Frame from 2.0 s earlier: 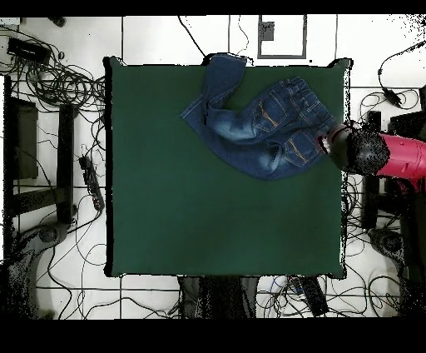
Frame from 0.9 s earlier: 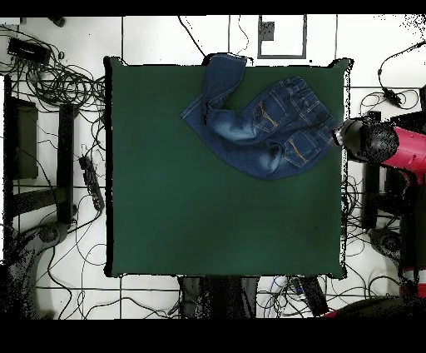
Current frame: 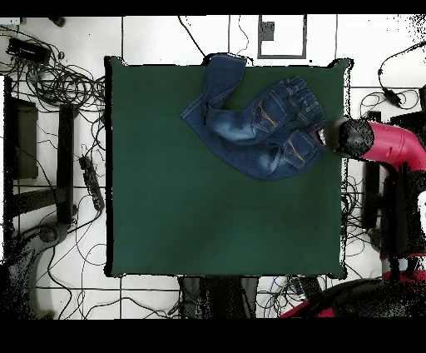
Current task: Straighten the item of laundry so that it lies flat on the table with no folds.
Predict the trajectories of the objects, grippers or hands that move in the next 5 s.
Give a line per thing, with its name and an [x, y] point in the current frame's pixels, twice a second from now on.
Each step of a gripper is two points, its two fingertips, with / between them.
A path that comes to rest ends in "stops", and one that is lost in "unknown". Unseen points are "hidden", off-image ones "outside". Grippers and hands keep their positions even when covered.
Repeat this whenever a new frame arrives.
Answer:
gripper: [321, 131]/[334, 126] [321, 132]/[334, 127] [321, 132]/[332, 130] [322, 136]/[323, 135] [321, 135]/[322, 135] [322, 134]/[322, 134] [324, 128]/[325, 128] [330, 117]/[331, 117] [332, 120]/[333, 120] [335, 125]/[335, 125] [335, 135]/[335, 135]

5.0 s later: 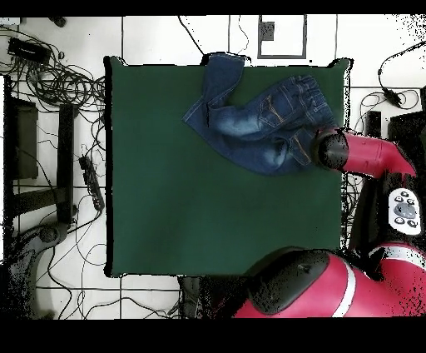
blue jeans: [264, 124] [266, 131] [268, 140] [269, 146] [270, 150] [271, 153] [274, 159] [279, 172] [284, 182] stops
gripper: [335, 135]/[335, 135] [333, 157]/[333, 157] [335, 179]/[335, 179] [336, 194]/[337, 194] [335, 201]/[335, 201] [335, 206]/[336, 206] [335, 219]/[336, 219] [339, 246]/[340, 246] [334, 260]/[335, 260] [332, 262]/[332, 262] [333, 263]/[334, 263]

